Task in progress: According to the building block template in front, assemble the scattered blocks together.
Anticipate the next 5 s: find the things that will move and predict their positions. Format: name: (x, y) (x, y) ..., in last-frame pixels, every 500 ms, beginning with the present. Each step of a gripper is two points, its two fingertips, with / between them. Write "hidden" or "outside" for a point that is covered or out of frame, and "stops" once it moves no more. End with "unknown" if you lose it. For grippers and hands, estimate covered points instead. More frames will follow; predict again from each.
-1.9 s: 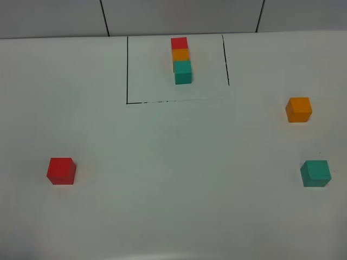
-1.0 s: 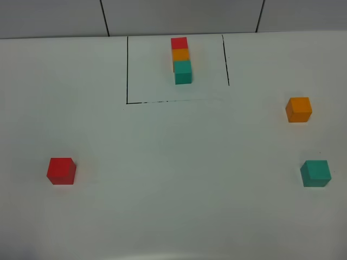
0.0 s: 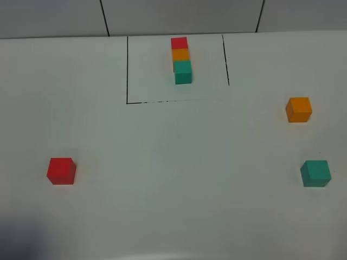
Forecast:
red cube: (62, 171) (62, 171) (62, 171) (62, 171) (62, 171) (62, 171) (62, 171) (69, 161) (81, 142) (130, 118) (176, 107)
left gripper: outside (14, 154)/(2, 162) (40, 155)/(25, 160) (62, 158)/(41, 161) (76, 167)/(38, 171) (79, 172)/(40, 175) (73, 172)/(45, 174) (77, 163)/(55, 161) (88, 144)/(70, 137) (131, 122)/(123, 111) (175, 115)/(174, 102)

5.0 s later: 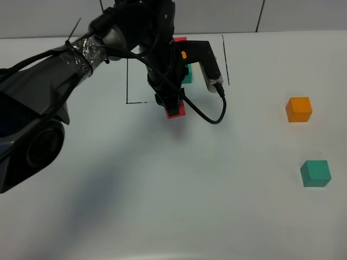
red cube: (175, 106) (187, 119) (186, 121) stops
left gripper: (173, 114)/(172, 100) (183, 128)/(185, 113) (182, 130)/(185, 114) (176, 115)/(174, 101) (167, 91)/(159, 82) (146, 72)/(128, 64) (96, 63)/(57, 52) (65, 73)/(35, 67) (41, 93)/(22, 99) (15, 114)/(4, 126) (2, 125)/(0, 135)

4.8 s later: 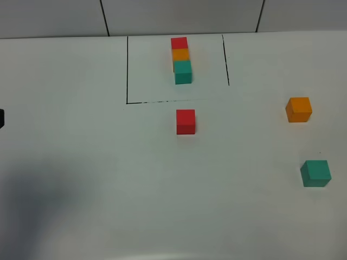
right gripper: outside outside outside outside outside outside outside outside (305, 128)/(319, 131) (294, 122)/(320, 122) (279, 115)/(322, 111)

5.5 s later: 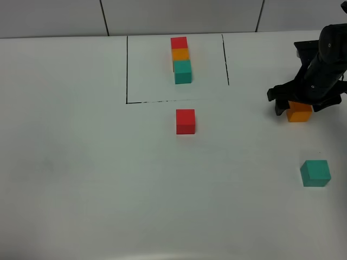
orange cube: (299, 109) (301, 108) (244, 109) (217, 119) (211, 122) (206, 121) stops
right gripper: (279, 114)/(316, 111) (293, 114)/(312, 104) (244, 119)/(245, 103) (219, 128)/(219, 112) (212, 130)/(213, 114) (207, 131)/(208, 114) (205, 130)/(205, 114) (205, 131)/(205, 114) (207, 130)/(204, 115) (228, 138)/(223, 124) (275, 153)/(280, 149)

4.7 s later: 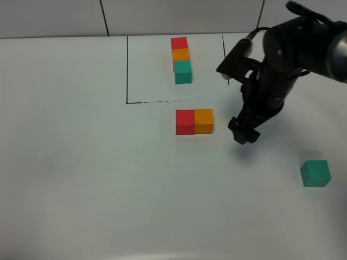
teal cube: (316, 173) (316, 173) (315, 173) (315, 173) (310, 164) (271, 132) (240, 120) (231, 120) (227, 120) (225, 120) (222, 121)
right gripper: (240, 143)/(235, 129) (293, 158)/(302, 160) (298, 167)/(314, 167) (302, 176)/(325, 175) (303, 173)/(322, 168) (270, 143)/(275, 130) (241, 130)/(241, 114) (233, 130)/(232, 113) (229, 129)/(228, 113) (226, 130)/(226, 113) (223, 130)/(223, 114)

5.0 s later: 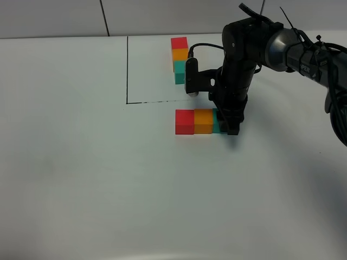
orange cube: (203, 121) (203, 122) (203, 122) (203, 122) (203, 122) (203, 122) (203, 122) (203, 122) (203, 122) (204, 124) (208, 128)
teal cube: (222, 121) (221, 121) (221, 121) (221, 121) (221, 121) (221, 121) (221, 121) (221, 121) (221, 121) (223, 125) (227, 132)
right gripper: (223, 130)/(223, 114) (223, 131)/(223, 114) (223, 131)/(223, 114) (240, 124)/(236, 109) (260, 129)/(252, 117) (286, 166)/(274, 156) (277, 152)/(266, 140) (252, 140)/(245, 125) (207, 138)/(206, 116) (203, 144)/(206, 116) (203, 140)/(210, 120)

